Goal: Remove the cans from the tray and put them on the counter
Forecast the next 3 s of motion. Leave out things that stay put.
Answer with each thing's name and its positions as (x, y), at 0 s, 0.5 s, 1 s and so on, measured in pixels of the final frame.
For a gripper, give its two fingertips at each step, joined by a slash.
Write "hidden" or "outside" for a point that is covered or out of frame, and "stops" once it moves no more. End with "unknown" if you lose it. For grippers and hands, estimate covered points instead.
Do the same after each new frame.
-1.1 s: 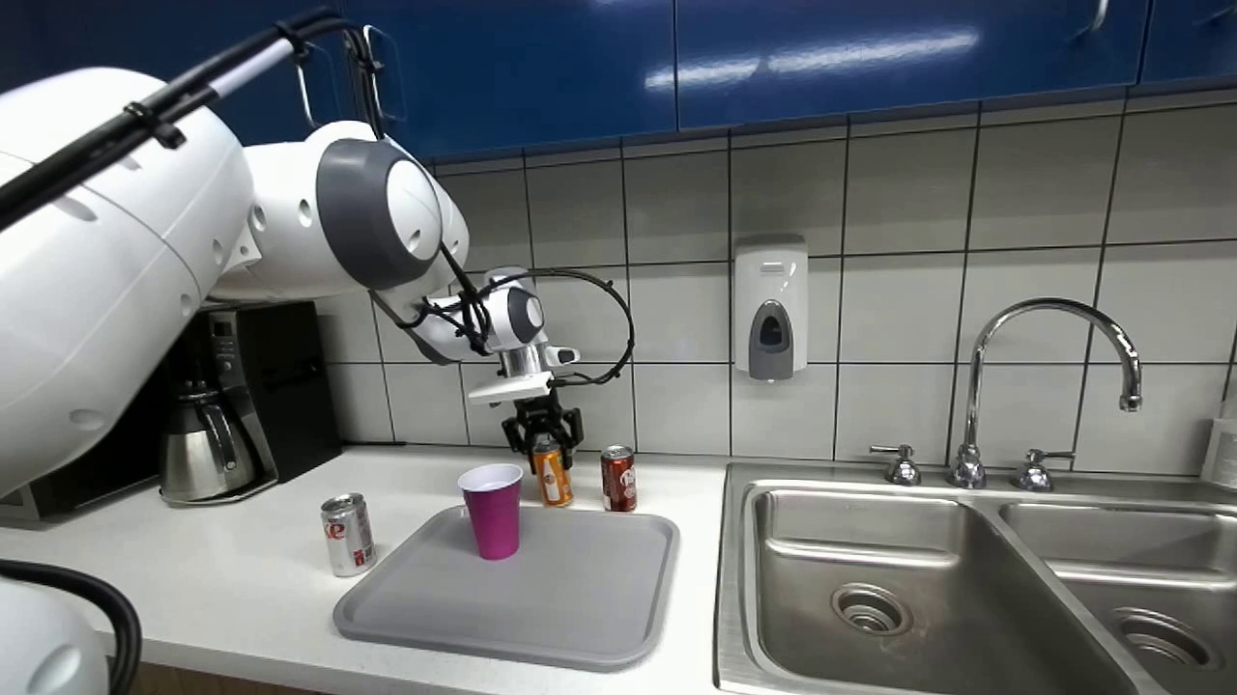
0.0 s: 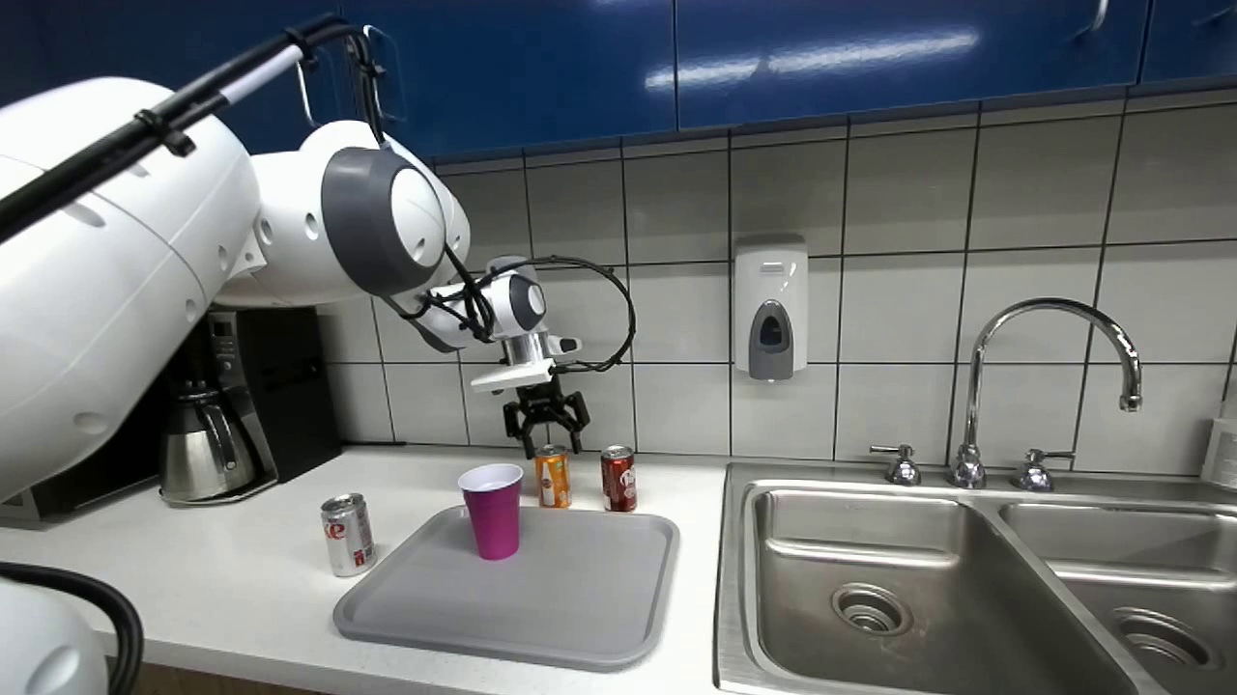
gripper: (578, 453)/(534, 459) (577, 434)/(532, 440) (573, 424)/(528, 429) (568, 425)/(520, 429) (561, 431)/(510, 435) (547, 439)/(492, 442) (530, 443)/(470, 445)

